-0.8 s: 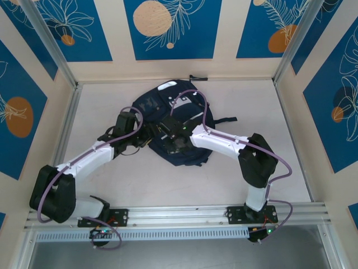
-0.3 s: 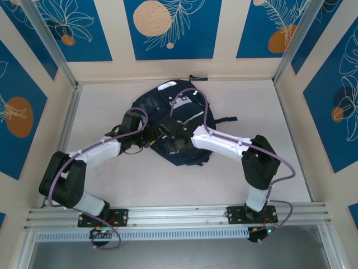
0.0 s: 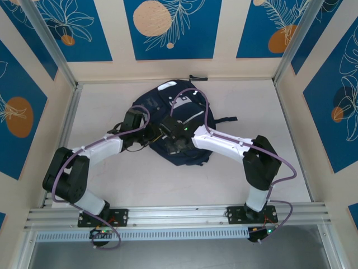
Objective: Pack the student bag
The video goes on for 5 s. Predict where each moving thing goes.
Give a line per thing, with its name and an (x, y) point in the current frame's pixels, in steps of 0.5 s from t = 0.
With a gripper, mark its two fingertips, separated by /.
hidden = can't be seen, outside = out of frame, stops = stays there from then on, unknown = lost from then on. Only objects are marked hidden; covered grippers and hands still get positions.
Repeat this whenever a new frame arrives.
navy blue backpack: (176, 122) (175, 122) (162, 129) (157, 129) (158, 129) (157, 127) stops
robot's left gripper: (159, 135)/(160, 134) (157, 134)/(157, 134) (127, 138)/(136, 131) (131, 145)/(138, 137) (135, 142)/(135, 142) (135, 141)/(135, 141) (132, 141)/(138, 136) (96, 135)/(116, 124) (86, 147)/(106, 140) (93, 142)/(114, 140) (97, 136)/(117, 133)
robot's right gripper: (177, 146)/(177, 146) (197, 135)/(198, 135) (170, 147)/(171, 147) (156, 148)/(156, 148) (170, 146)/(171, 146) (180, 135)/(180, 135) (181, 129)/(189, 128) (210, 110)/(232, 110) (236, 125)/(257, 129) (230, 134)/(250, 134) (228, 127)/(247, 127)

